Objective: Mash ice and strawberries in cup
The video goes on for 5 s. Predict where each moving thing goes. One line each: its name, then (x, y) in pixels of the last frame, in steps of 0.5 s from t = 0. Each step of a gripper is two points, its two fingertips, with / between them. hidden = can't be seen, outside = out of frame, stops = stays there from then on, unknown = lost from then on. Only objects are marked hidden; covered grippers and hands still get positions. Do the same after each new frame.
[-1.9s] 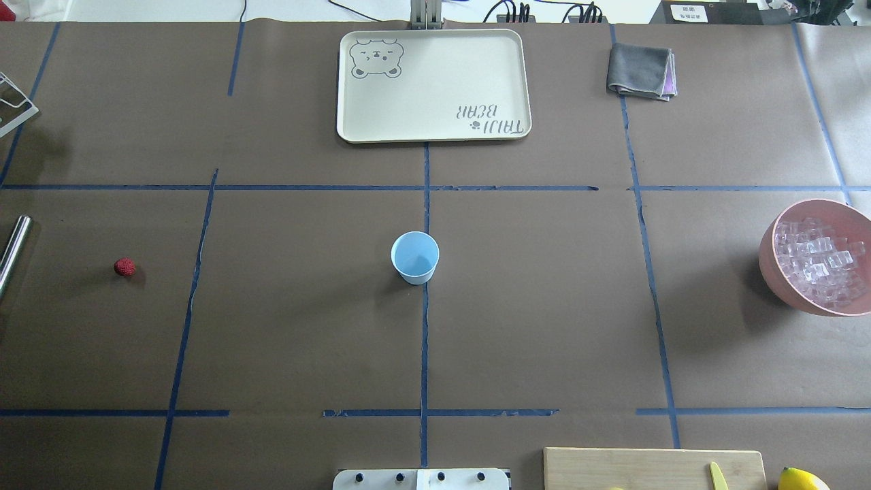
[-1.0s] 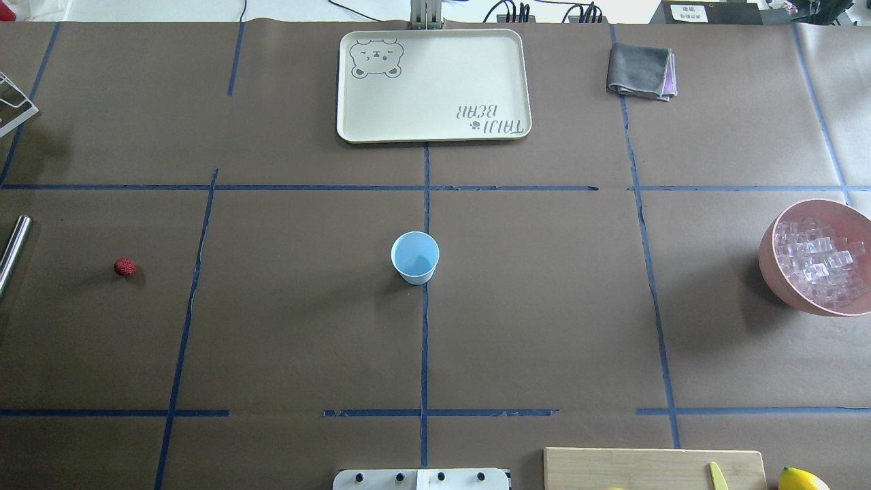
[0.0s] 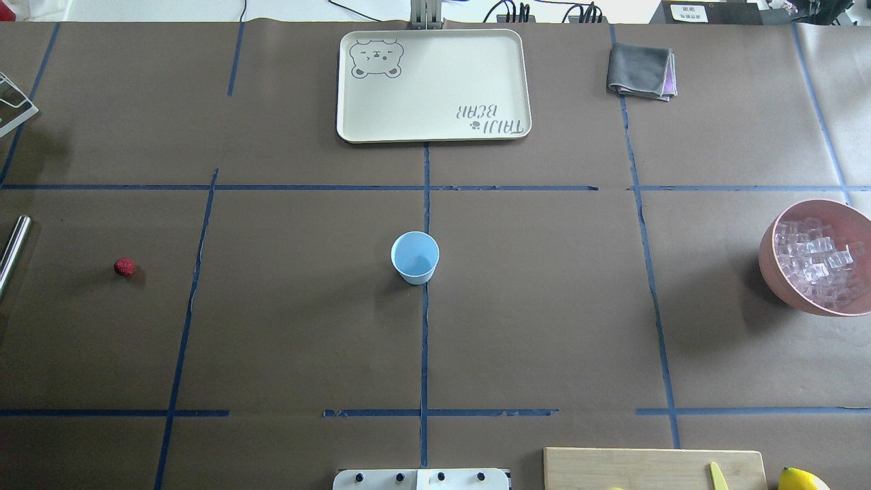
clear ice cube: (822, 245) (822, 245) (822, 245) (822, 245) (822, 245) (822, 245) (822, 245) (822, 245) (822, 245) (826, 240) (841, 226)
robot's right gripper: outside (856, 193)/outside (824, 211)/(866, 205) (807, 225)/(846, 218) (802, 234)/(840, 227) (800, 238)/(837, 231) (802, 241)/(837, 234) (797, 246)/(832, 238) (797, 248)/(829, 241) (802, 247)/(822, 243) (824, 226)/(836, 223)

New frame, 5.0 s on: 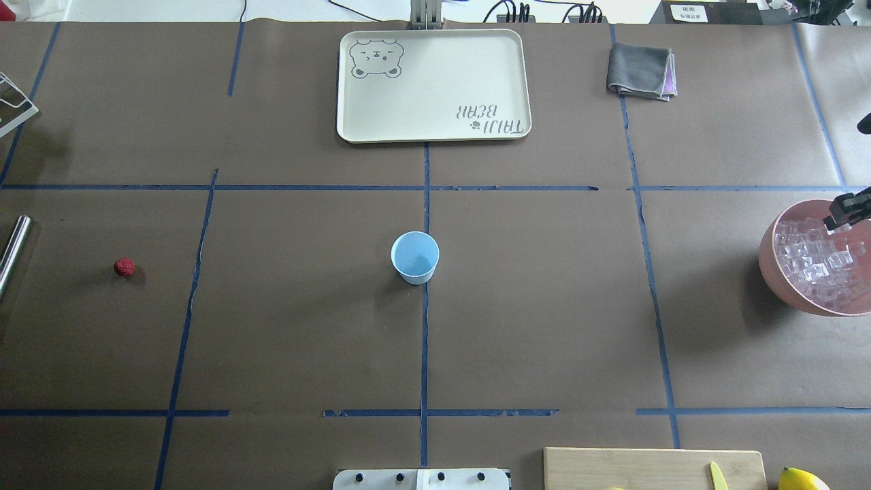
clear ice cube: (841, 226) (786, 203) (656, 198) (525, 220) (434, 254) (419, 257) (415, 254) (415, 253) (420, 262) stops
robot's right gripper: (825, 225)/(836, 223) (813, 172)/(826, 171) (676, 155)/(691, 155) (501, 227)/(515, 227) (424, 255)/(437, 256) (413, 258)/(426, 259) (409, 250)/(422, 251) (405, 248)/(419, 248) (391, 246)/(432, 248) (384, 244)/(438, 246) (388, 228)/(445, 231)

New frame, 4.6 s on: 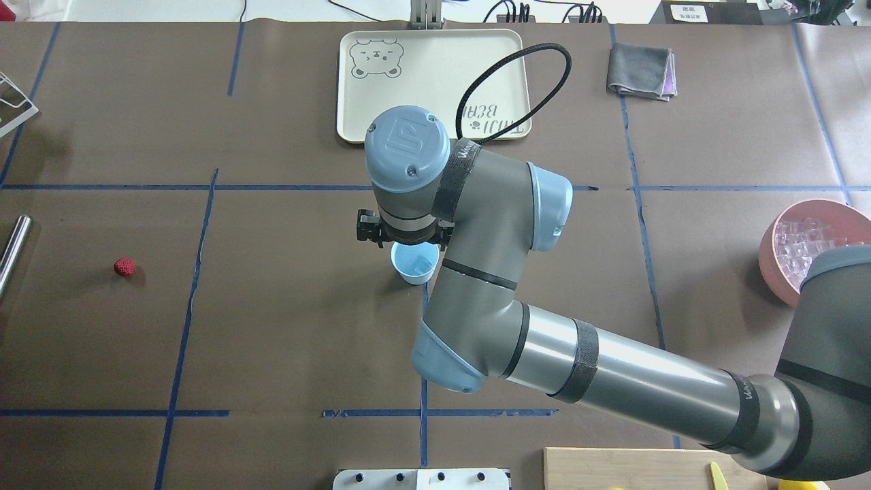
robot's right gripper: (383, 243)/(439, 245) (393, 221)/(451, 225) (532, 180)/(595, 184) (717, 172)/(783, 169) (818, 210)/outside (814, 233)/outside (805, 255)/(861, 250) (809, 261)/(853, 255) (809, 264)/(846, 257) (801, 273)/(837, 265) (797, 275)/(833, 267)

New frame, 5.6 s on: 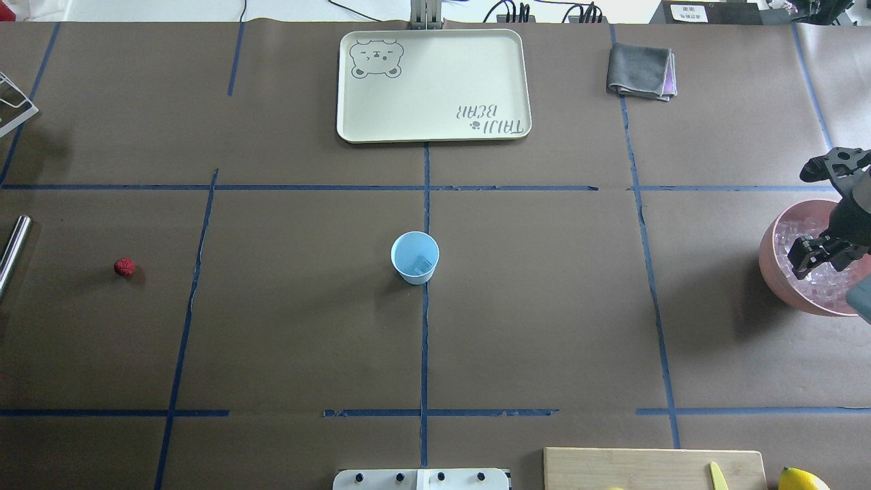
clear ice cube: (815, 271) (818, 271) (820, 269) (826, 249) (753, 207) (597, 188) (455, 217) (418, 233) (413, 239) (409, 244) (411, 260)
robot's right gripper: (795, 275)/(831, 267) (798, 276)/(827, 269) (805, 273)/(817, 270) (818, 254)/(831, 250) (755, 194)/(769, 191) (573, 190)/(588, 190) (440, 222)/(454, 223) (410, 238)/(423, 238) (407, 241)/(420, 242) (396, 239)/(424, 241) (383, 236)/(435, 239)

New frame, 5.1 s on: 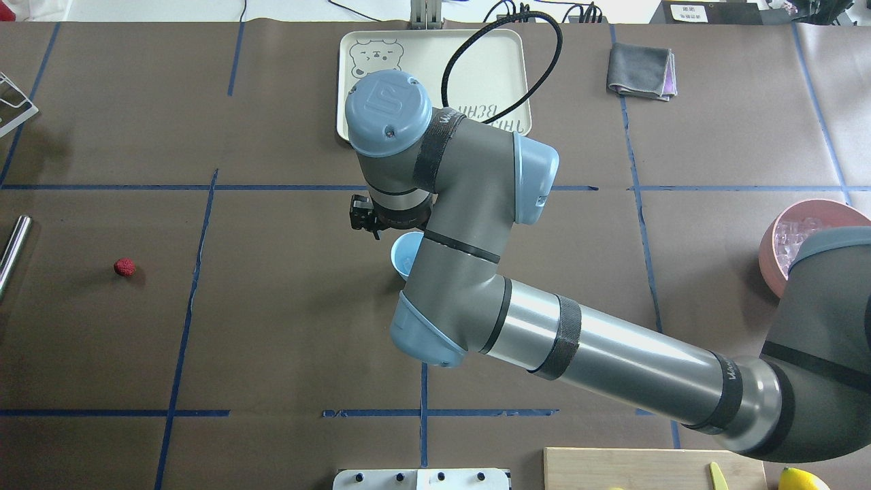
robot's right gripper: (380, 235)/(436, 238) (392, 218)/(451, 223) (544, 198)/(607, 205) (747, 197)/(813, 194) (818, 234)/outside (826, 251)/outside (824, 265)/outside (821, 269)/(861, 262) (815, 263)/(852, 257) (820, 266)/(851, 260) (831, 261)/(843, 258)

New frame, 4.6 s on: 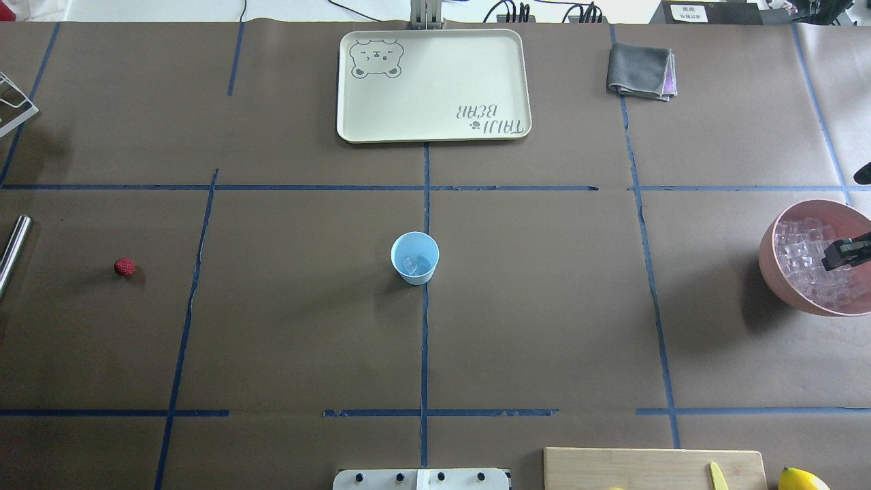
clear ice cube: (841, 263) (847, 255) (841, 223) (666, 199) (559, 204) (486, 225) (414, 245) (405, 249) (404, 251) (407, 258) (408, 260)
robot's right gripper: (822, 265)/(848, 261) (835, 259)/(847, 257) (829, 217)/(843, 215) (661, 181)/(676, 181) (484, 217)/(498, 218) (414, 235)/(427, 236) (401, 245)/(414, 247) (402, 251)/(415, 252) (401, 252)/(416, 253) (389, 249)/(428, 253) (382, 247)/(434, 252)

